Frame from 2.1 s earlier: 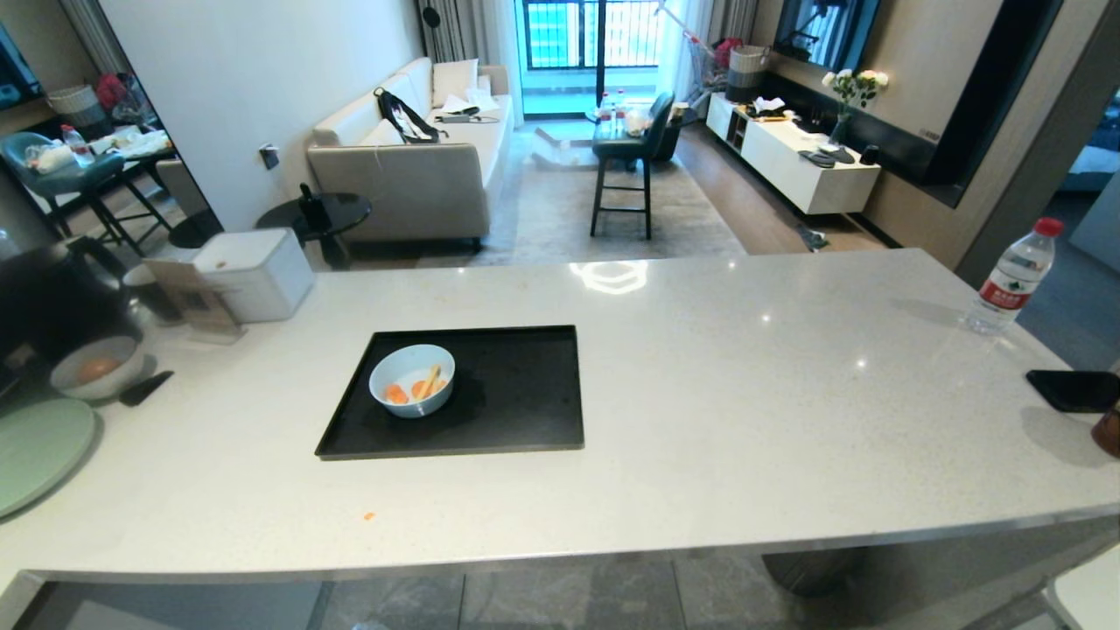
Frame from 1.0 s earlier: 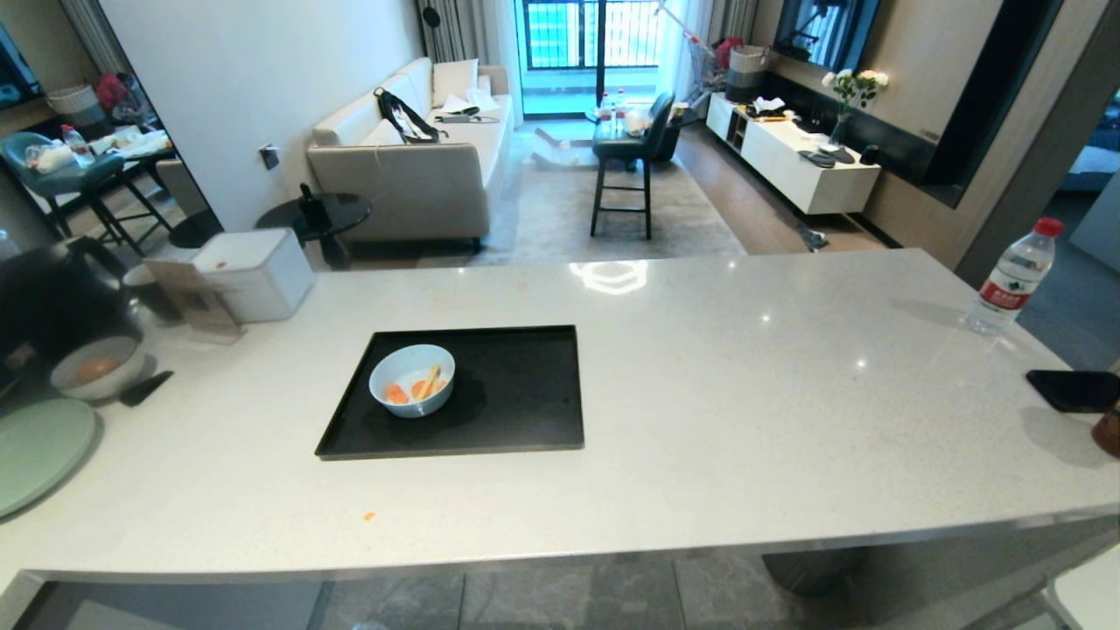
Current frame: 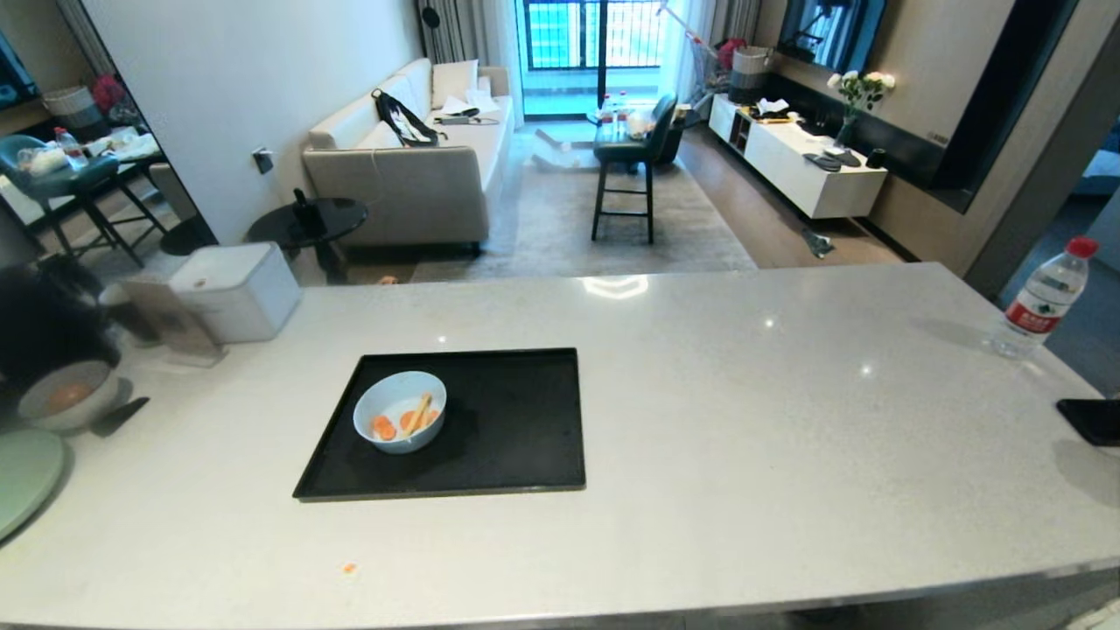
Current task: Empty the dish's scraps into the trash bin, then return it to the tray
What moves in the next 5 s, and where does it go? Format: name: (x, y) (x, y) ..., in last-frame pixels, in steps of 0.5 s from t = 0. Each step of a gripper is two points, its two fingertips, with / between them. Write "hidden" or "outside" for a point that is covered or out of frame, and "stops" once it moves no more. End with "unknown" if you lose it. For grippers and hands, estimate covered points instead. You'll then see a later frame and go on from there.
light blue bowl with food scraps: (401, 411) (394, 427) (388, 443) stops
robot's left gripper: outside outside outside outside outside (23, 592)/(26, 593) (217, 389)/(220, 389) (287, 366)/(289, 366) (236, 405)/(251, 405) (246, 421)/(310, 420) (276, 417)/(353, 416)

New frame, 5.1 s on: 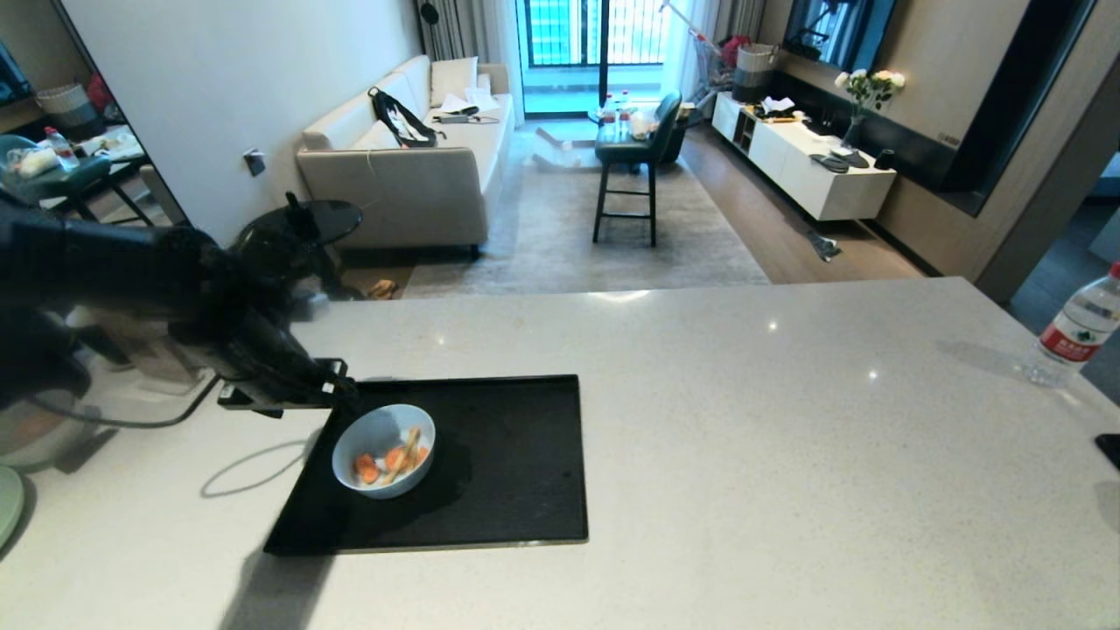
light blue bowl with food scraps: (385, 450) (385, 450) (385, 450) (383, 448) (377, 446) (361, 446) (346, 459) (326, 482) (295, 498) (241, 558) (193, 623)
robot's left gripper: (281, 415)/(359, 414) (311, 428)/(387, 426) (318, 427)/(391, 430) (299, 436)/(374, 438) (296, 446)/(371, 448) (307, 450)/(341, 451) (306, 460)/(308, 460) (287, 480)/(290, 480) (257, 494)/(260, 493) (185, 558)/(189, 558) outside

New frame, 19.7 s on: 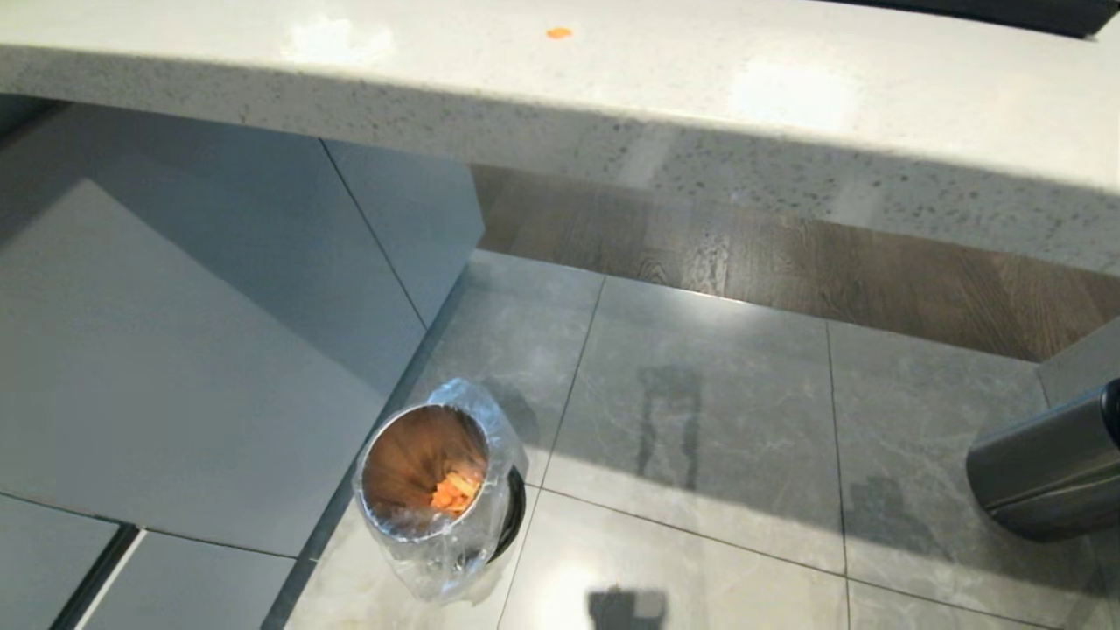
light blue bowl with food scraps: hidden hidden hidden hidden hidden hidden hidden hidden (207, 626) (194, 620) (182, 605)
robot's left gripper: outside outside outside outside outside outside outside outside outside outside (112, 601)/(116, 602)

